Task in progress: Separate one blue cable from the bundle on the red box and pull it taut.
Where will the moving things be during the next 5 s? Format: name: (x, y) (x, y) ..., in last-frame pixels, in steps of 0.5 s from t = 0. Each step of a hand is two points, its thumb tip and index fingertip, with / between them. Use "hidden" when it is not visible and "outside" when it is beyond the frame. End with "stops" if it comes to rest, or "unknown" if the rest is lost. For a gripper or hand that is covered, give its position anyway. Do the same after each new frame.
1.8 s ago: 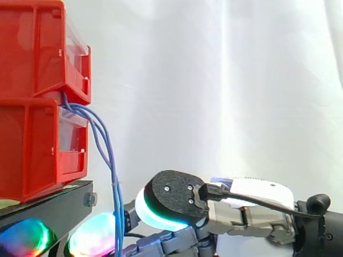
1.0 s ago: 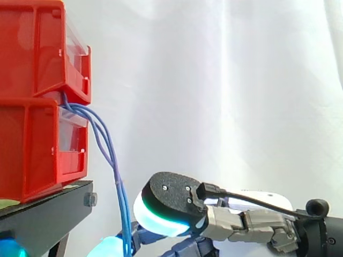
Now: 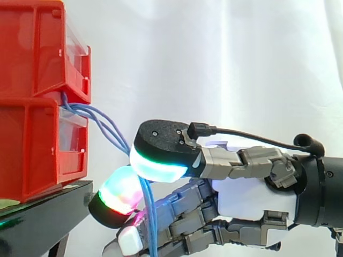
blue cable: (139, 164) (151, 158) (163, 152) (175, 147) (180, 146) (184, 144) (187, 138) (190, 137) (192, 137) stops
blue cable: (139, 167) (150, 160) (161, 154) (173, 148) (176, 146) (179, 143) (179, 136) (186, 136) (188, 136) stops
blue cable: (138, 163) (148, 159) (159, 154) (169, 150) (172, 147) (163, 147) (118, 158) stops
five-fingered robot hand: (145, 168)/(122, 181) (161, 165)/(138, 174) (177, 161)/(154, 168) (193, 157)/(170, 161) (191, 146)/(175, 160) (193, 143)/(179, 158) (207, 158)/(181, 153) (193, 111)/(186, 150) (193, 117)/(187, 149) (193, 122)/(188, 148) (194, 127)/(188, 147)

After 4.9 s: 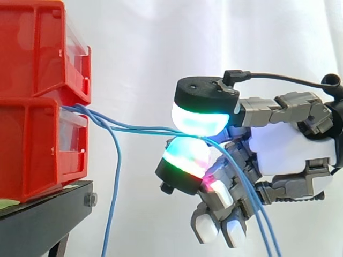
blue cable: (196, 137) (189, 134) (187, 132) (191, 133) (197, 130) (203, 126) (203, 130) (202, 133) (202, 133) (207, 131) (215, 125)
blue cable: (191, 135) (186, 132) (186, 131) (193, 133) (193, 129) (193, 126) (195, 131) (198, 136) (200, 135) (203, 132) (209, 129)
blue cable: (120, 158) (124, 158) (126, 157) (128, 157) (125, 158) (122, 158) (122, 158) (123, 158) (124, 158) (133, 153) (152, 142)
five-fingered robot hand: (192, 126)/(188, 148) (199, 132)/(186, 145) (201, 132)/(185, 143) (196, 125)/(188, 142) (193, 120)/(187, 138) (191, 114)/(186, 134) (190, 118)/(187, 139) (193, 115)/(189, 143) (196, 111)/(190, 142) (202, 120)/(197, 139) (217, 117)/(213, 132)

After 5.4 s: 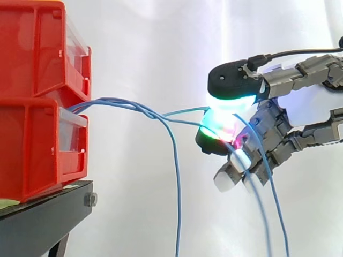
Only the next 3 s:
blue cable: (216, 109) (219, 117) (221, 125) (222, 128) (222, 129) (222, 130) (213, 130)
blue cable: (203, 126) (191, 133) (179, 140) (176, 143) stops
blue cable: (168, 130) (169, 130) (170, 131) (170, 132) (171, 134) stops
five-fingered robot hand: (226, 105)/(220, 117) (246, 113)/(237, 128) (266, 121)/(254, 139) (271, 123)/(259, 142) (272, 124)/(260, 144) stops

